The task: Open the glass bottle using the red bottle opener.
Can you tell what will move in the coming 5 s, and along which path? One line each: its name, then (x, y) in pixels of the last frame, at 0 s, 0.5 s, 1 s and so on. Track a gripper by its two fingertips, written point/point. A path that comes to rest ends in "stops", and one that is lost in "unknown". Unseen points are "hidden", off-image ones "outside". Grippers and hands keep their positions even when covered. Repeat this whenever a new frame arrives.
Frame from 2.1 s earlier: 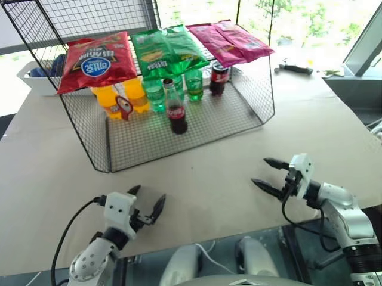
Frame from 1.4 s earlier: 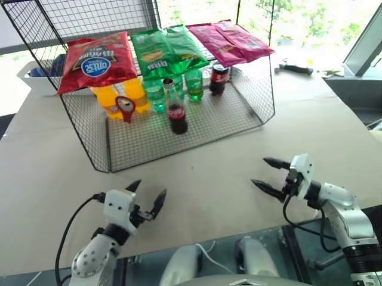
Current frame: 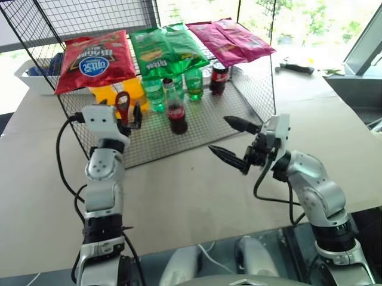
red bottle opener: (123, 106) (124, 107) (138, 107) (190, 130) (208, 139) (209, 145) (216, 139) (228, 126) (240, 112) (245, 106) (248, 101)
glass cola bottle: (175, 109) (175, 109) (175, 109) (175, 109) (175, 109) (175, 109) (176, 109) (177, 108) (177, 107) (184, 114) (194, 126)
red metal bottle cap: (168, 82) (168, 82) (168, 82) (168, 82) (168, 82) (168, 82) (168, 81) (169, 80) (170, 79) (179, 85) (193, 97)
left gripper: (107, 99)/(138, 101) (122, 103)/(129, 102) (138, 105)/(143, 104) (192, 126)/(196, 126) (212, 136)/(215, 137) (215, 145)/(218, 147) (206, 139)/(214, 142) (188, 121)/(205, 127) (171, 104)/(195, 112) (176, 103)/(200, 111) (188, 114)/(212, 123)
right gripper: (223, 117)/(208, 146) (224, 116)/(207, 144) (222, 120)/(206, 146) (213, 143)/(202, 162) (205, 161)/(200, 172) (204, 171)/(202, 175) (209, 163)/(207, 167) (220, 144)/(217, 148) (230, 125)/(227, 128) (235, 118)/(232, 121) (239, 113)/(235, 116)

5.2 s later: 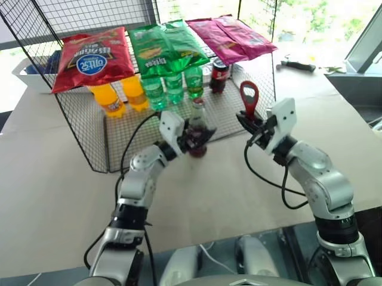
red bottle opener: (249, 99) (255, 90) (255, 91) (249, 96) (218, 124) (212, 126) (208, 127) (210, 125) stops
glass cola bottle: (198, 130) (204, 144) (203, 146) (203, 146) (203, 147) (203, 147) (203, 147) (203, 147) (204, 147) (208, 145) (215, 142)
red metal bottle cap: (198, 101) (204, 119) (202, 122) (201, 123) (201, 123) (200, 124) (200, 125) (201, 124) (202, 124) (203, 125) (204, 127)
left gripper: (193, 118)/(217, 128) (200, 125)/(224, 142) (202, 120)/(225, 141) (203, 120)/(222, 137) (202, 123)/(220, 136) (201, 124)/(220, 137) (201, 125)/(220, 137) (201, 124)/(220, 137) (202, 123)/(220, 136) (202, 123)/(222, 134) (202, 123)/(224, 132)
right gripper: (240, 111)/(236, 114) (244, 102)/(240, 106) (245, 103)/(241, 106) (241, 106)/(237, 110) (221, 120)/(220, 125) (218, 120)/(216, 122) (215, 116)/(214, 118) (216, 109)/(215, 114) (216, 107)/(215, 111) (215, 104)/(214, 109) (214, 101)/(214, 106)

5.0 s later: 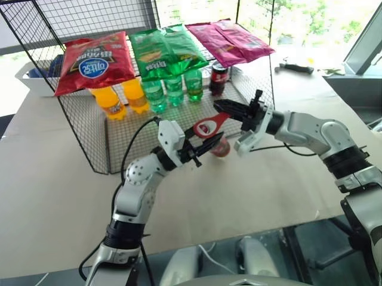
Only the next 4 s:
red bottle opener: (211, 125) (214, 119) (228, 110) (238, 105) (246, 95) (252, 85) (256, 86) (260, 88) (264, 116)
glass cola bottle: (215, 142) (217, 140) (223, 134) (227, 131) stops
red metal bottle cap: (204, 127) (208, 122) (221, 112) (230, 106) hidden hidden hidden hidden (247, 138)
left gripper: (202, 123)/(224, 132) (205, 119)/(227, 127) (218, 109)/(236, 118) (228, 104)/(243, 113) (229, 104)/(244, 113) (229, 104)/(244, 114) (229, 104)/(244, 113) (225, 112)/(244, 128) (208, 119)/(227, 138)
right gripper: (214, 101)/(214, 106) (219, 98)/(218, 102) (232, 93)/(231, 98) (241, 89)/(240, 95) (252, 73)/(251, 78) (261, 61)/(259, 66) (265, 67)/(263, 72) (268, 73)/(265, 77) (266, 113)/(263, 117)

